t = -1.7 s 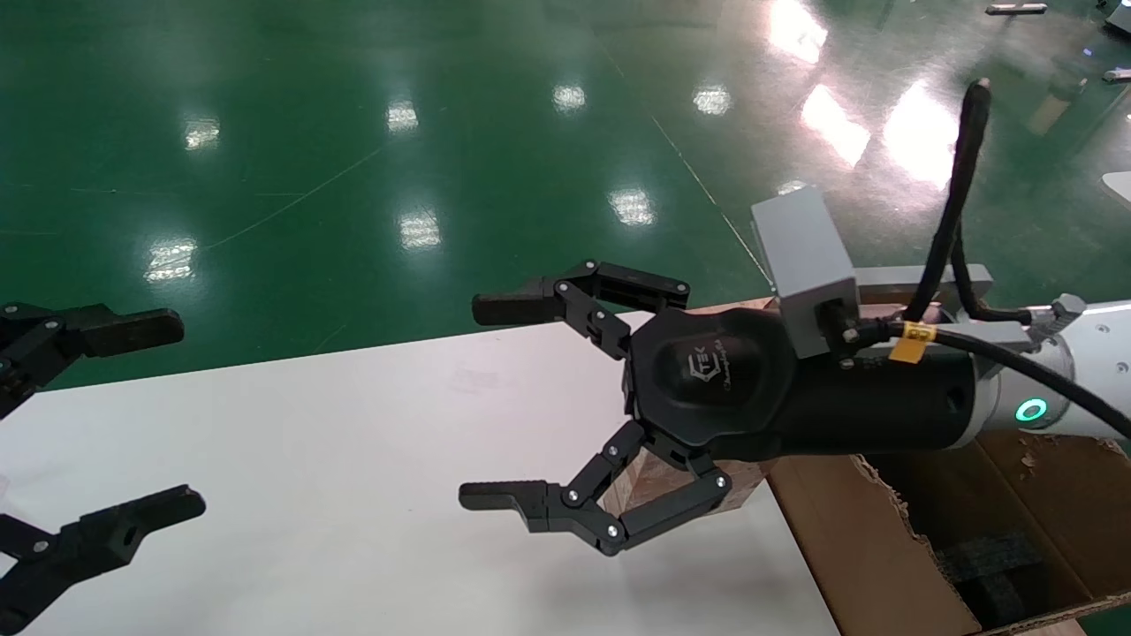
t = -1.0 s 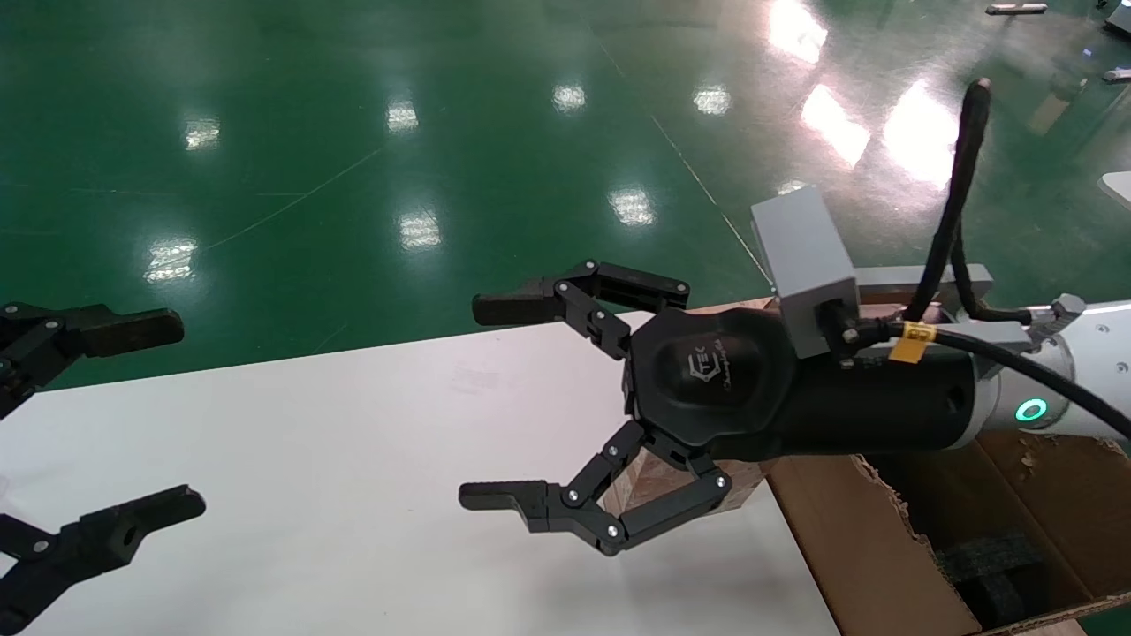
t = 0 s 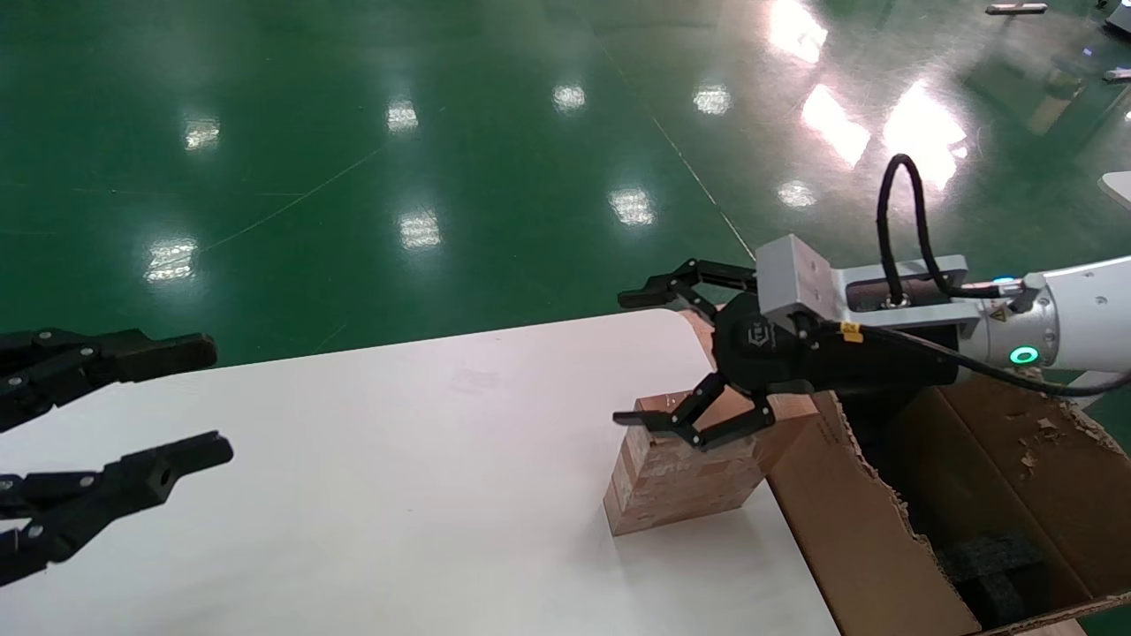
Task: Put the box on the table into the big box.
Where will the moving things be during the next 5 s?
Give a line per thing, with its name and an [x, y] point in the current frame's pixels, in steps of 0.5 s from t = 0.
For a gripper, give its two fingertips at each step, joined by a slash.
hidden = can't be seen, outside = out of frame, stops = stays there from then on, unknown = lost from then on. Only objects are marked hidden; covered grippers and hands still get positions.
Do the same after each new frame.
small brown cardboard box: [687, 458] [687, 458] [687, 458] [687, 458] [687, 456] [687, 454] [686, 443] [711, 374] [862, 275] [1025, 286] [990, 370]
robot's left gripper: [102, 453]/[91, 356] [112, 417]/[108, 383] [113, 403]/[112, 395] [113, 403]/[112, 395] [113, 404]/[111, 394] [111, 422]/[106, 378] [98, 460]/[86, 352] [79, 487]/[66, 338] stops
robot's right gripper: [614, 421]/[615, 328] [670, 432]/[668, 351] [690, 453]/[686, 374] [693, 454]/[688, 377] [691, 446]/[688, 371] [690, 445]/[687, 374] [683, 435]/[681, 384] [686, 357]/[688, 326] [865, 201]/[879, 171] [1034, 245]/[1059, 224] [955, 309]/[978, 294]

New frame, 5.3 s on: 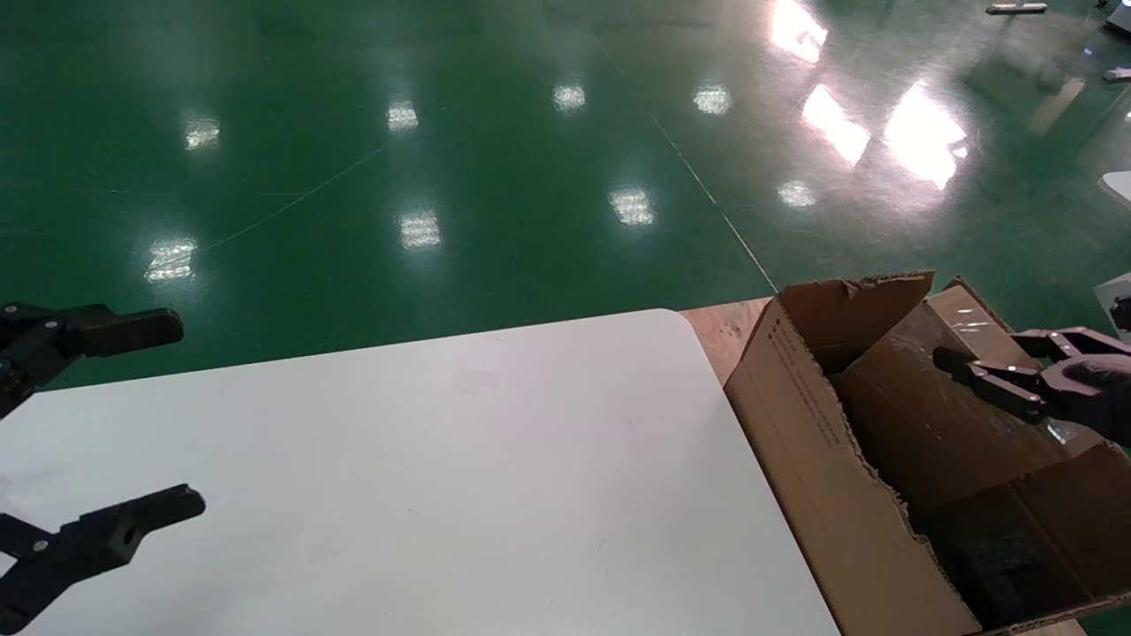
small brown cardboard box: [954, 412] [986, 415] [1020, 436] [1016, 433] [1011, 433] [1007, 433] [1002, 433] [1004, 452] [1004, 465] [1000, 472] [991, 476]
robot's right gripper: [944, 336]/[968, 324] [991, 353]/[1018, 344] [1039, 366]/[1068, 360] [1034, 368]/[1062, 363] [1029, 379]/[1057, 373] [1000, 366]/[1026, 361] [996, 370]/[1021, 364] [1000, 391]/[1025, 387] [996, 409]/[1020, 405] [991, 420]/[1015, 416] [988, 421]/[1012, 416]

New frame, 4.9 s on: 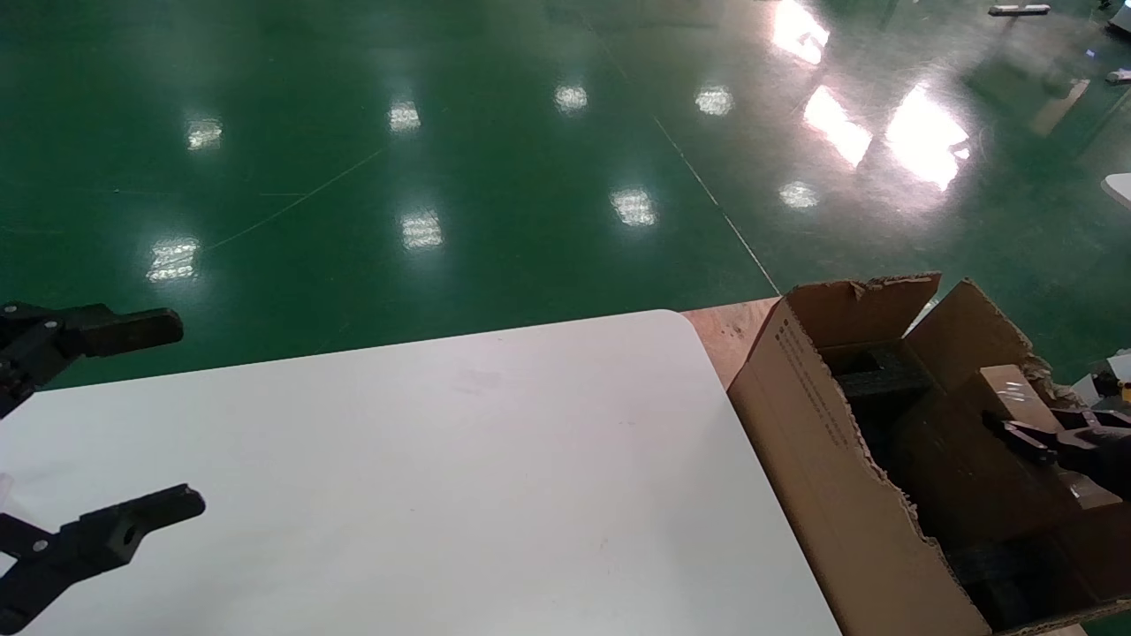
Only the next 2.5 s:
small brown cardboard box: [997, 473] [966, 485] [936, 496] stops
robot's right gripper: [988, 421]/[1012, 416] [988, 423]/[1016, 417] [975, 422]/[1022, 411] [880, 351]/[932, 325] [776, 241]/[827, 189] [728, 206]/[777, 143]

